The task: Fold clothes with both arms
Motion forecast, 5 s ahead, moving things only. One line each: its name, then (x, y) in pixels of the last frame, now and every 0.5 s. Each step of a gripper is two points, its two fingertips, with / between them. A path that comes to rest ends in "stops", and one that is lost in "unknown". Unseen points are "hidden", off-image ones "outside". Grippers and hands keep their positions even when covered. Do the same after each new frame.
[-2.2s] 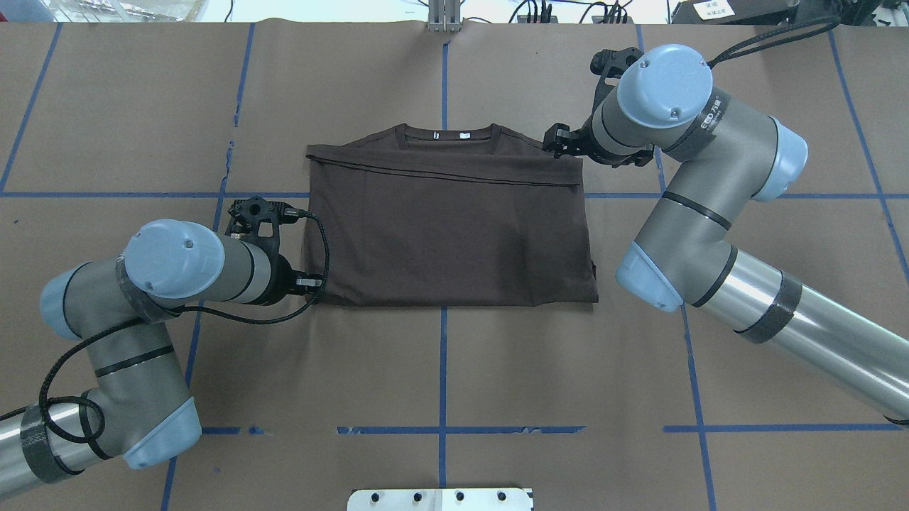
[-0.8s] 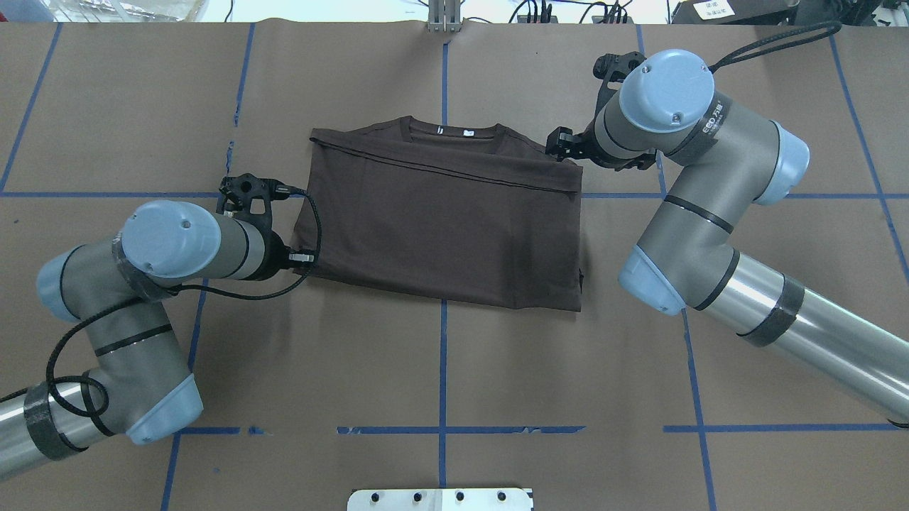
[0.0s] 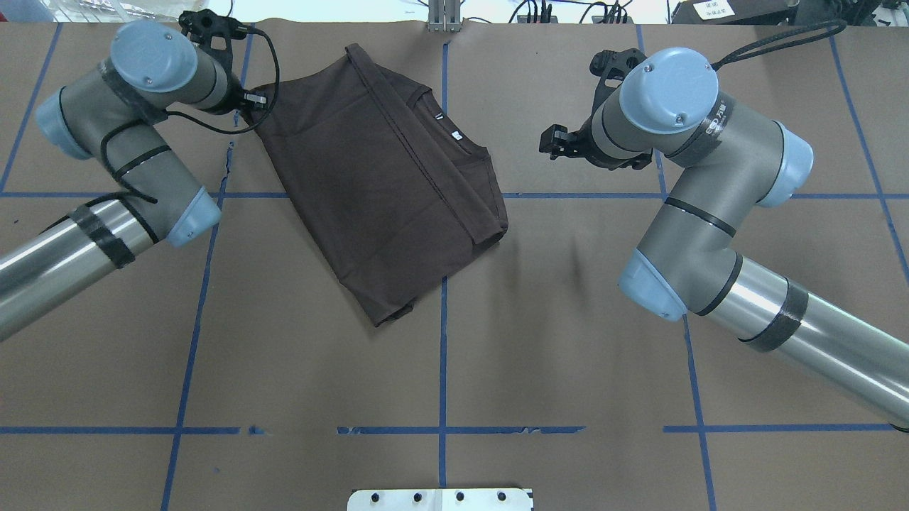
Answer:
dark brown T-shirt: (381, 179) (365, 162) (364, 160) (364, 160) (364, 160) (364, 160) (364, 160) (364, 160) (364, 160) (364, 160) (410, 189)
robot's left gripper: (245, 110)/(246, 111) (229, 70)/(242, 73) (196, 91)/(238, 104) (184, 98)/(230, 113) (181, 102)/(227, 116) stops
robot's right gripper: (554, 154)/(607, 164) (532, 166)/(585, 175) (469, 156)/(517, 168) (443, 163)/(474, 172) (453, 171)/(479, 177) (458, 172)/(482, 177) (459, 172)/(482, 176) (460, 174)/(482, 178) (462, 174)/(477, 177) (468, 175)/(468, 175) (514, 214)/(514, 214)

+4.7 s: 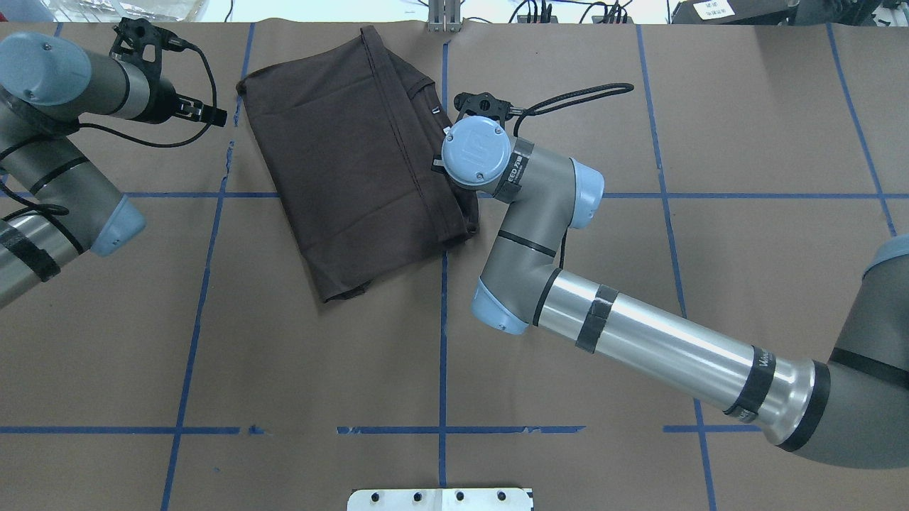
dark brown T-shirt: (364, 160) (432, 203) (482, 239) stops
robot's right gripper: (471, 177)/(472, 177) (539, 243)/(540, 243) (580, 303)/(583, 303) (553, 318)/(588, 317) (514, 360)/(569, 347) (524, 357)/(551, 346) (527, 357)/(543, 349) (519, 358)/(536, 349) (515, 359)/(532, 350) (517, 362)/(533, 353) (525, 352)/(526, 352)

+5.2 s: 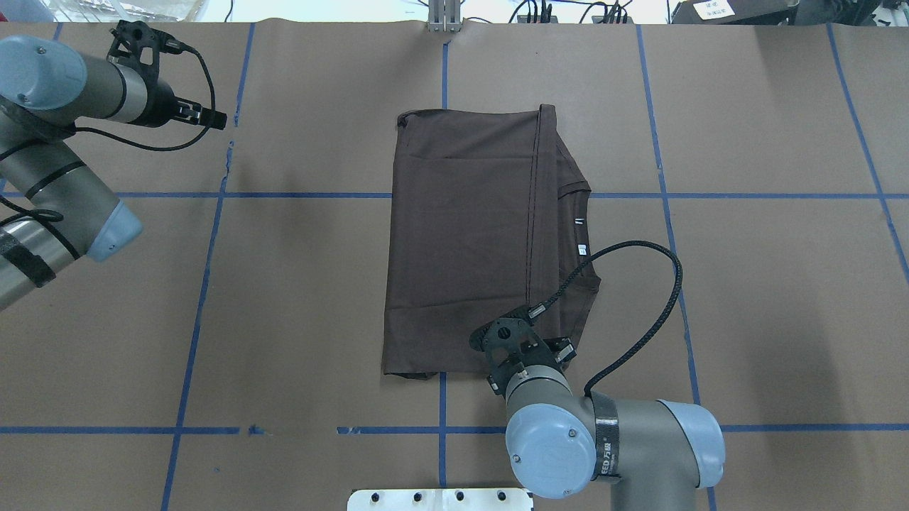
robot's left gripper: (178, 107)/(224, 122) (178, 107)/(224, 122) (178, 107)/(224, 121) (178, 107)/(224, 121) (181, 107)/(226, 122) (204, 115)/(250, 125) (269, 174)/(314, 175) (322, 281)/(366, 269) (363, 343)/(387, 334) (370, 363)/(394, 355) (374, 368)/(398, 360)
robot's right gripper: (527, 347)/(527, 347) (552, 341)/(552, 341) (579, 354)/(579, 354) (590, 374)/(590, 374) (571, 381)/(597, 377) (555, 364)/(617, 355) (531, 349)/(592, 351) (528, 336)/(582, 356) (531, 328)/(584, 351) stops

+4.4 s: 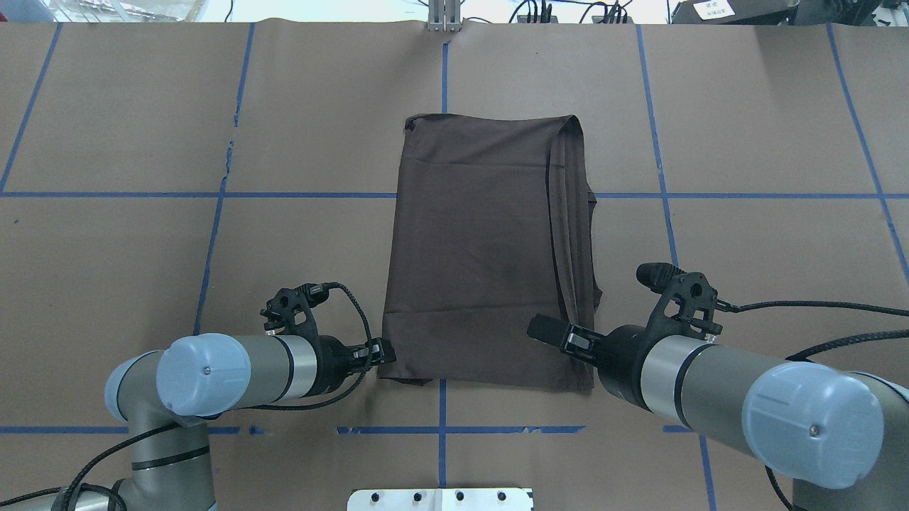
robot's left gripper: (369, 362)/(394, 353) (372, 367)/(396, 358) (379, 370)/(400, 363) (389, 368)/(396, 366) (401, 367)/(402, 366) stops
robot's right gripper: (532, 327)/(584, 349) (532, 326)/(585, 348) (533, 324)/(586, 347) (534, 324)/(586, 347) (531, 323)/(579, 349) (530, 330)/(576, 360) (538, 339)/(584, 370) (540, 347)/(585, 376) (541, 350)/(586, 379) (540, 350)/(576, 375) (544, 351)/(566, 368)

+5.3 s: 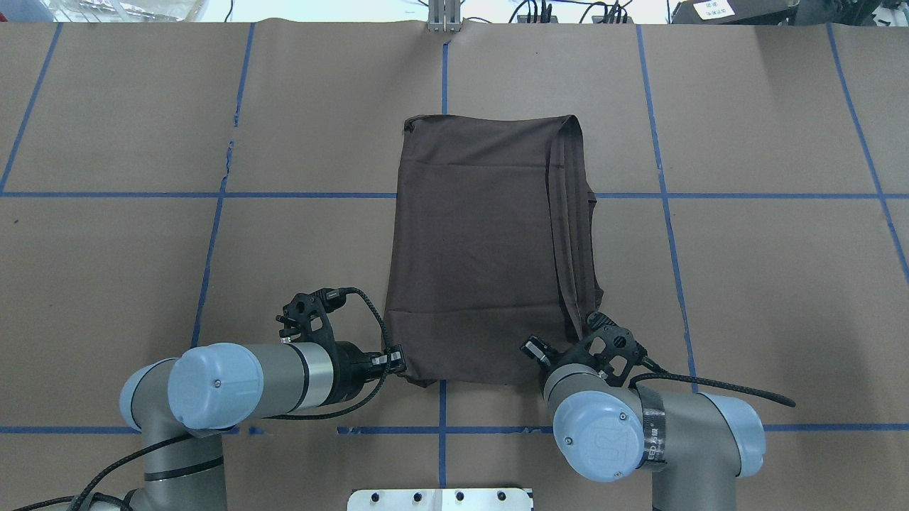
dark brown T-shirt: (490, 251) (490, 251) (474, 270) (435, 309) (431, 294) (433, 288) stops
robot's left gripper: (402, 363)/(404, 363) (402, 362)/(403, 362) (378, 367)/(380, 367) (337, 392)/(339, 392) (343, 315)/(345, 315) (338, 270)/(339, 270) (337, 265)/(338, 264) (333, 264)/(342, 262) (295, 236)/(342, 231) (283, 237)/(339, 236) (303, 281)/(356, 281)
robot's right gripper: (544, 349)/(559, 362) (544, 348)/(546, 350) (529, 348)/(532, 350) (530, 363)/(532, 365) (503, 300)/(506, 302) (492, 253)/(494, 255) (485, 239)/(487, 241) (474, 228)/(494, 241) (456, 214)/(503, 240) (448, 228)/(499, 249) (447, 231)/(499, 250)

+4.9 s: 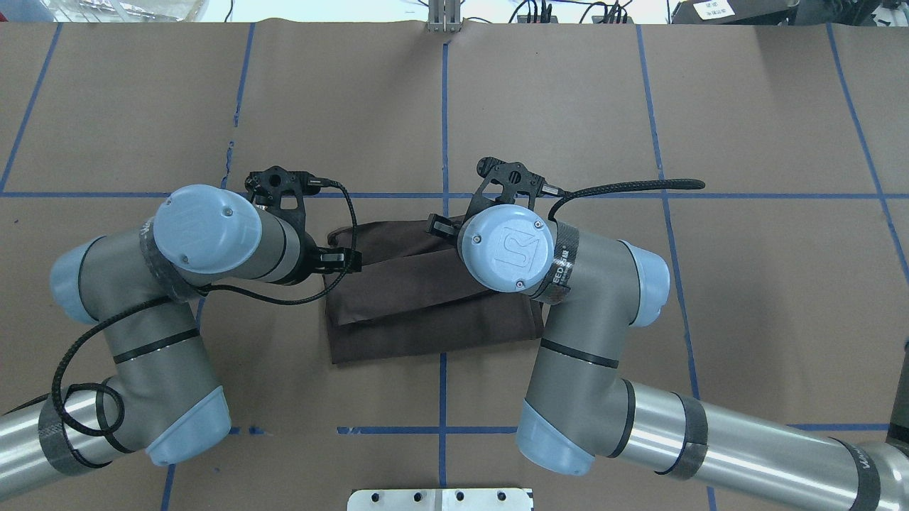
dark brown T-shirt: (433, 287) (433, 287) (433, 287) (433, 287) (433, 287) (433, 287) (427, 284) (420, 280) (413, 277) stops
robot's left gripper: (299, 277)/(354, 277) (335, 303)/(359, 300) (343, 305)/(354, 304) (330, 309)/(354, 306) (329, 315)/(351, 313) (338, 323)/(351, 321) (344, 321)/(345, 321) (315, 258)/(316, 258) (309, 221)/(314, 220) (259, 185)/(301, 191) (235, 181)/(290, 190)
robot's right gripper: (447, 231)/(499, 250) (448, 232)/(501, 250) (450, 233)/(503, 251) (452, 233)/(505, 251) (455, 234)/(508, 252) (456, 233)/(509, 251) (457, 234)/(509, 252) (459, 235)/(511, 253) (456, 236)/(508, 254) (444, 253)/(498, 265) (449, 285)/(489, 288)

